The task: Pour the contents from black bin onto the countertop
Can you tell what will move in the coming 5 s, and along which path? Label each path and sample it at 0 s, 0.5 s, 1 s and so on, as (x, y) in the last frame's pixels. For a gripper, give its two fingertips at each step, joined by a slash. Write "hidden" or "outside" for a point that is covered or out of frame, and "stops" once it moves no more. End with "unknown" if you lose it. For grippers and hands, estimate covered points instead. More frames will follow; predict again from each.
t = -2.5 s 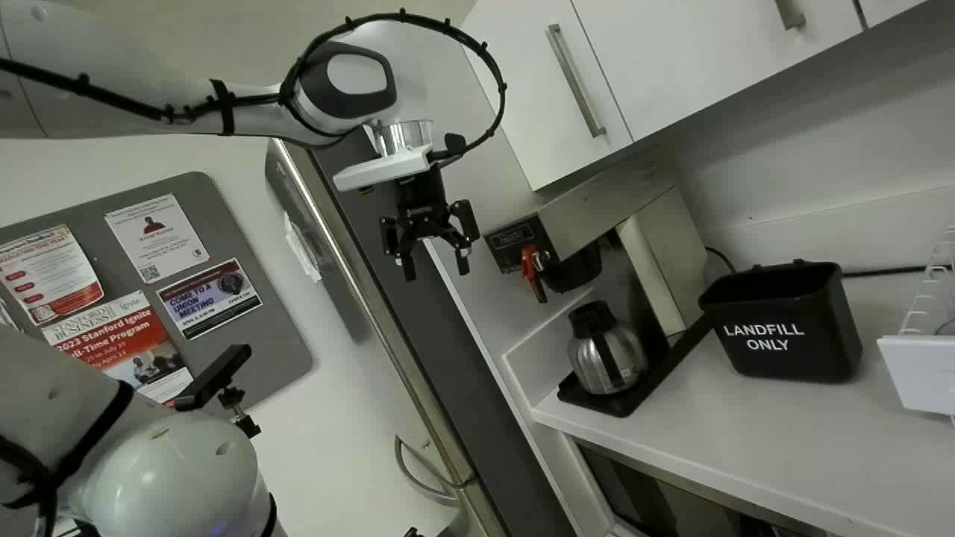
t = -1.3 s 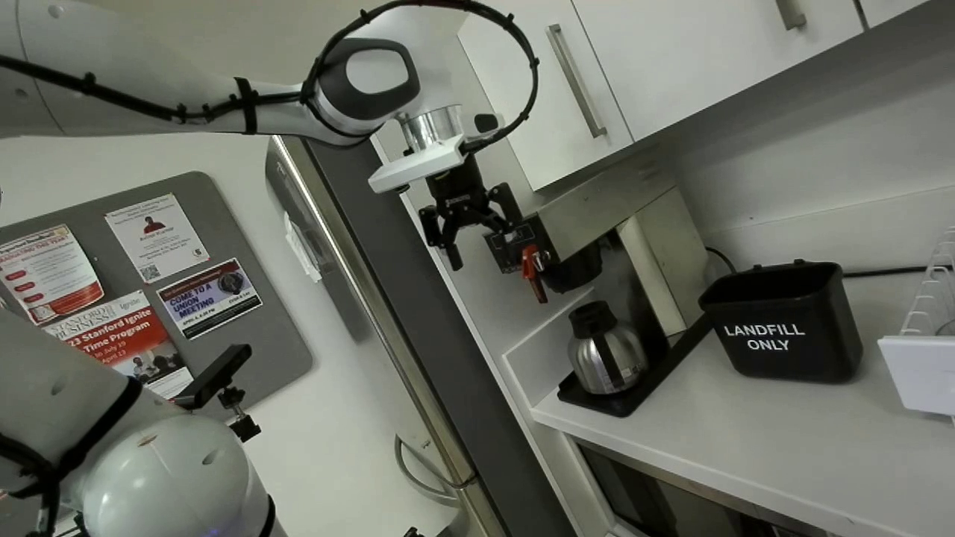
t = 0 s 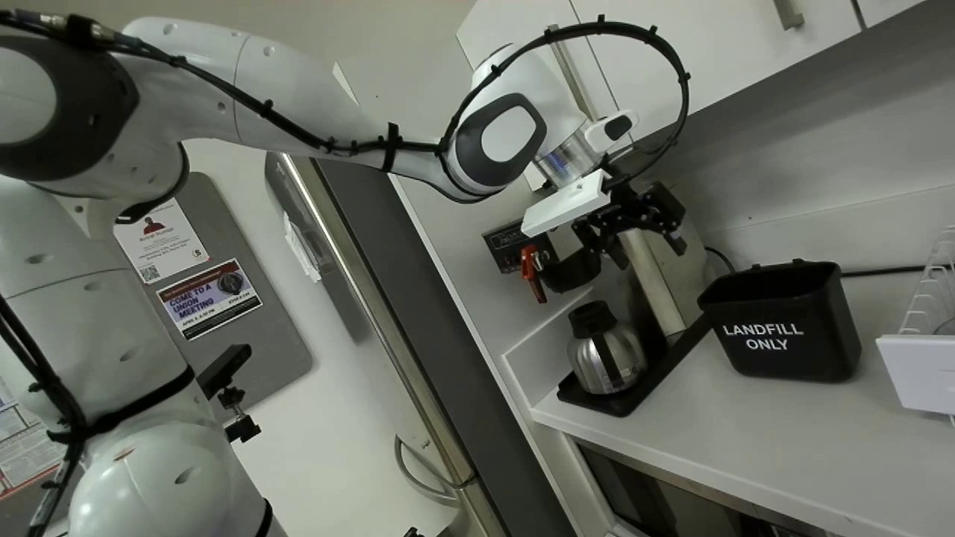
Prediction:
black bin labeled LANDFILL ONLY: (780, 321) (780, 321) (780, 321) (780, 321) (780, 321) (780, 321) (786, 317) (796, 311) (810, 286) (782, 291) (741, 324)
gripper: (682, 250)/(628, 265) (736, 252)/(686, 255) (807, 264)/(754, 262) (836, 264)/(779, 262) (830, 277)/(775, 271) (846, 289)/(791, 282) (842, 301)/(819, 298) (835, 296)/(831, 296) (849, 269)/(845, 269) (822, 270)/(818, 269) (783, 303)/(779, 303)

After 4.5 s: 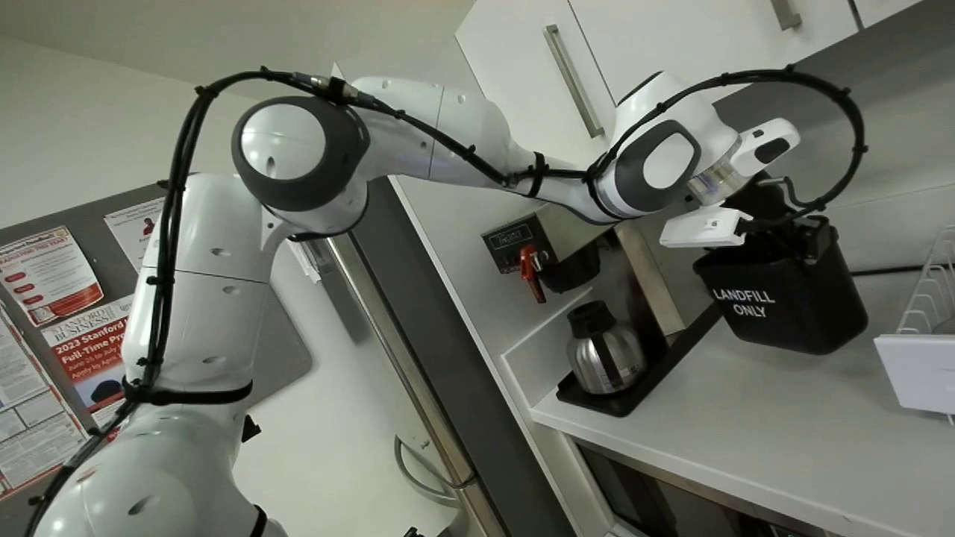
black bin labeled LANDFILL ONLY: (780, 291) (737, 329) (691, 376) (677, 392) (694, 381) (707, 368) (735, 356) (770, 351) (795, 345) (820, 339) (818, 296)
gripper: (820, 271)/(816, 271) (780, 307)/(776, 307) (715, 374)/(711, 373) (701, 382)/(697, 380) (722, 366)/(718, 366) (712, 321)/(708, 322) (709, 294)/(707, 297) (743, 292)/(742, 296) (766, 275)/(766, 279) (758, 264)/(759, 268) (735, 237)/(737, 241)

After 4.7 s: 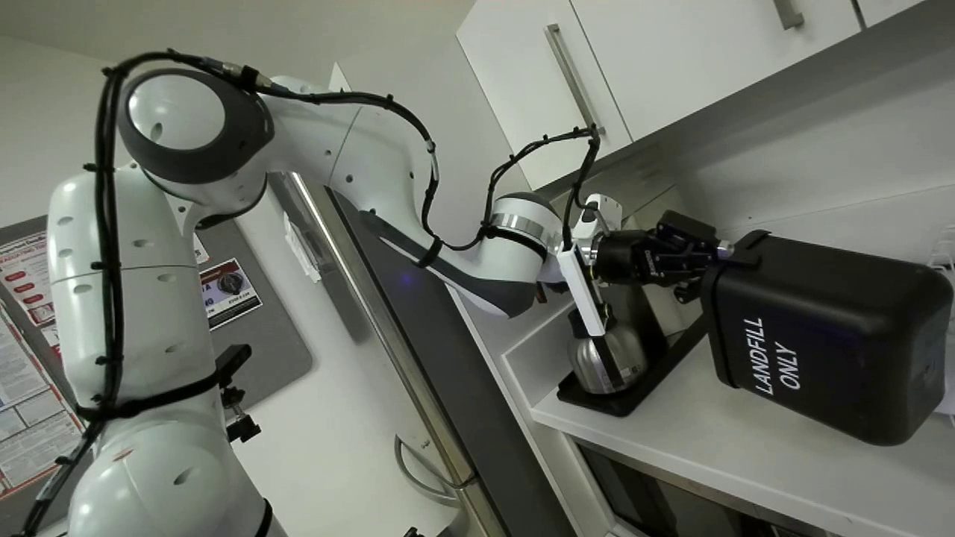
black bin labeled LANDFILL ONLY: (828, 337) (813, 276) (807, 245) (802, 222) (795, 210) (806, 218) (817, 225) (822, 236) (807, 263) (788, 284) (749, 285)
gripper: (758, 262)/(759, 266) (716, 223)/(719, 227) (698, 216)/(701, 220) (690, 202)/(694, 204) (684, 199)/(688, 201) (699, 203)/(702, 206) (722, 193)/(726, 197) (729, 195)/(731, 199) (739, 219)/(741, 223) (734, 232)/(734, 235) (719, 243)/(718, 245)

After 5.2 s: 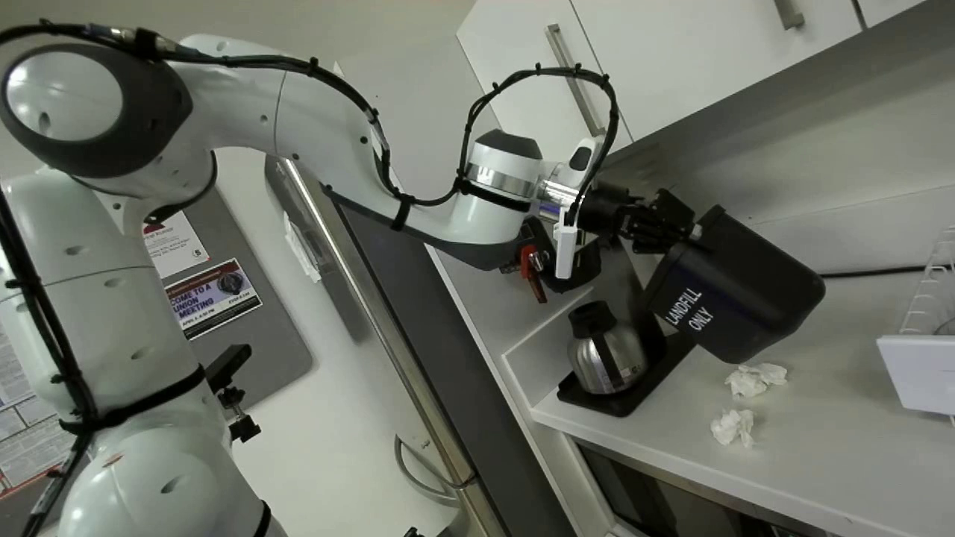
black bin labeled LANDFILL ONLY: (734, 285) (737, 290) (727, 294) (722, 284) (740, 286) (759, 292) (776, 300) stops
gripper: (715, 246)/(713, 248) (718, 251)/(716, 253) (739, 268)/(736, 269) (749, 260)/(745, 261) (760, 263)/(757, 264) (787, 278)/(784, 278) (806, 285)/(802, 285) (815, 287)/(803, 287) (831, 276)/(792, 276) (832, 240)/(783, 242) (817, 220)/(766, 227)

